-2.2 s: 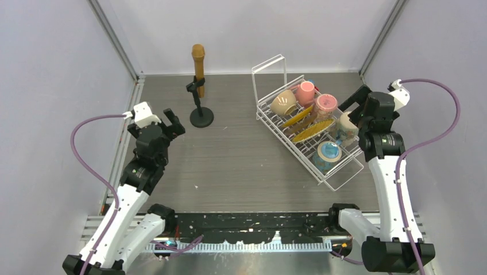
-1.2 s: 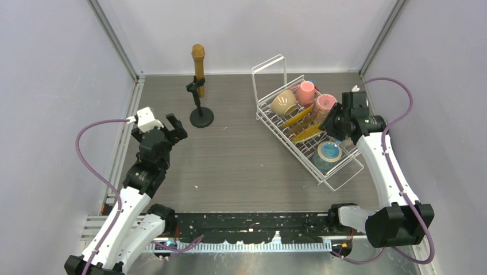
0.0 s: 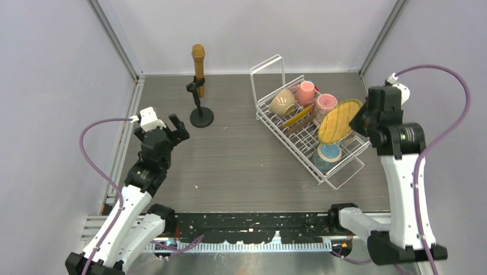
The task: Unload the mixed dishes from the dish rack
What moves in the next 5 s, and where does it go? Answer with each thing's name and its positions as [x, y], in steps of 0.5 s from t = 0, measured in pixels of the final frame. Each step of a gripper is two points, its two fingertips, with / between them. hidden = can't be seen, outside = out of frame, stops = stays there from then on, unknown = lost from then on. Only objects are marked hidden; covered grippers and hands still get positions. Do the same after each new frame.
woven yellow bamboo plate: [340, 122] [291, 115] [268, 118] [257, 124] [251, 134] [259, 161] [270, 177] [275, 181] stops
robot's left gripper: [159, 131]/[182, 122] [182, 126]/[202, 122] [228, 129]/[236, 127] [239, 128]/[240, 127] [237, 133]/[237, 132] [243, 158]/[244, 158] [257, 174]/[258, 174] [262, 176]/[264, 176] [253, 172]/[268, 174] [215, 142]/[237, 144] [198, 143]/[221, 143]
robot's right gripper: [354, 121]/[356, 122] [306, 111]/[308, 111] [282, 113]/[283, 113] [272, 118]/[273, 118] [280, 113]/[296, 115] [304, 107]/[326, 113] [307, 112]/[330, 119] [309, 111]/[332, 118] [311, 111]/[334, 118] [312, 112]/[335, 122] [310, 112]/[330, 124]

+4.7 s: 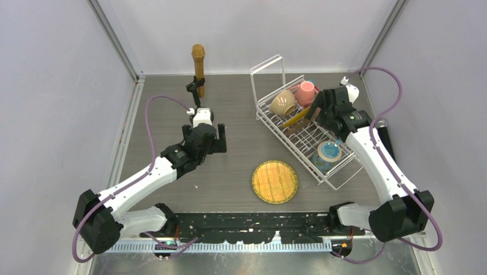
clear pinkish glass plate: [301, 125] [301, 125] [301, 125] [301, 125] [301, 125] [303, 119] [306, 114] [300, 123] [276, 137] [268, 141] [268, 153]
yellow patterned plate with dark rim: [298, 117] [298, 117] [298, 117] [298, 117] [297, 117] [292, 114] [289, 111] stops
robot's left gripper: [200, 140]/[223, 140] [198, 143]/[221, 143] [198, 142]/[221, 142] [198, 142]/[222, 142] [199, 143]/[222, 143] [199, 143]/[222, 143] [199, 143]/[222, 144] [204, 145]/[227, 145] [231, 137]/[243, 131] [250, 141]/[254, 137] [251, 146]/[251, 146]
robot's right gripper: [310, 115]/[331, 126] [308, 114]/[328, 126] [309, 113]/[325, 124] [310, 114]/[318, 120] [313, 116]/[317, 119] [316, 111]/[319, 112] [325, 111]/[326, 111] [319, 117]/[320, 117] [284, 125]/[285, 125] [277, 125]/[278, 125] [278, 121]/[298, 117]

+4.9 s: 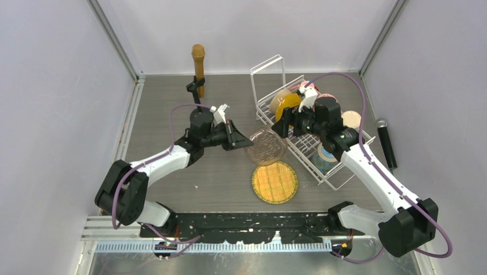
clear pinkish glass plate: [266, 147] [275, 173] [275, 180] [271, 181] stops
yellow patterned plate with dark rim: [289, 110] [289, 111] [289, 111] [290, 111] [290, 111] [290, 111] [291, 111] [291, 111] [293, 111] [295, 111] [300, 113]
robot's left gripper: [252, 143]/[252, 143] [263, 163]/[263, 163] [261, 177]/[264, 177] [252, 171]/[269, 176] [258, 147]/[276, 152] [269, 111]/[285, 113] [275, 112]/[290, 115] [281, 114]/[294, 117] [286, 114]/[292, 116] [294, 112]/[295, 112] [300, 113]/[300, 113]
robot's right gripper: [273, 127]/[288, 122] [298, 107]/[322, 110] [302, 109]/[326, 113] [300, 111]/[324, 115] [305, 112]/[330, 116] [309, 113]/[334, 117] stops

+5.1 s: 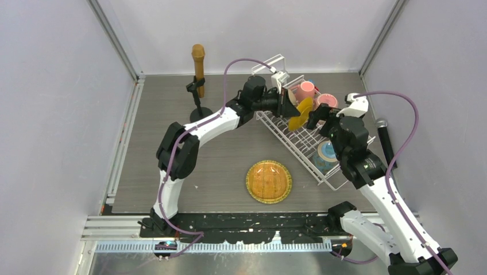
yellow patterned plate with dark rim: [301, 113] [297, 112] [278, 124] [261, 134] [262, 136] [264, 140] [271, 152] [274, 163] [273, 170] [271, 174] [270, 179]
robot's left gripper: [300, 114]/[301, 114] [292, 117]/[293, 118] [265, 153]/[264, 155] [255, 148]/[255, 149] [257, 149]/[257, 151] [260, 138]/[255, 164] [260, 133]/[266, 161] [227, 119]/[246, 128] [221, 119]/[242, 126] stops
robot's right gripper: [311, 112]/[335, 117] [321, 110]/[343, 118] [308, 104]/[329, 113] [282, 121]/[298, 125] [274, 131]/[279, 132] [276, 132]/[276, 133] [285, 139]/[285, 139] [285, 158]/[286, 158] [284, 167]/[285, 167] [281, 170]/[284, 170] [278, 170]/[287, 169]

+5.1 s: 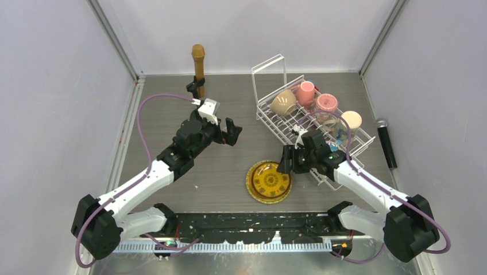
robot's left gripper: [221, 120]/[241, 127] [223, 120]/[243, 129] [241, 108]/[260, 118] [272, 98]/[285, 109] [278, 94]/[290, 104] [279, 100]/[290, 109] [285, 101]/[293, 107] [289, 102]/[294, 105] [292, 102]/[293, 102] [295, 98]/[296, 98] [298, 103]/[299, 103]
robot's right gripper: [277, 170]/[289, 169] [273, 165]/[290, 163] [286, 136]/[307, 136] [303, 128]/[326, 132] stops

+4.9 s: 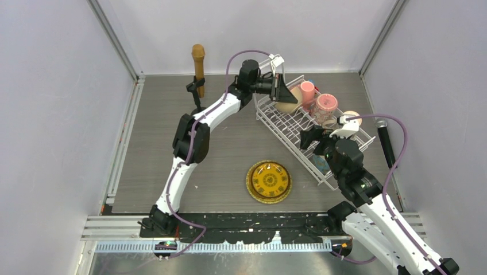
beige bowl: [288, 100] hidden hidden [206, 137] [207, 140] [208, 141] [208, 142] [208, 142] [208, 142] hidden hidden
robot's left gripper: [298, 101]/[299, 101] [294, 112]/[295, 114] [241, 136]/[244, 138] [219, 139]/[221, 139] [214, 141]/[217, 141] [210, 141]/[224, 143] [214, 135]/[235, 137] [223, 130]/[243, 135] [225, 130]/[245, 136] [226, 133]/[246, 139] [227, 134]/[246, 139]
robot's right gripper: [302, 131]/[325, 133] [307, 129]/[330, 132] [309, 128]/[333, 132] [308, 129]/[331, 133] [306, 129]/[329, 133] [312, 128]/[335, 135] [319, 131]/[345, 139] [322, 145]/[348, 152] [318, 142]/[341, 152] stops

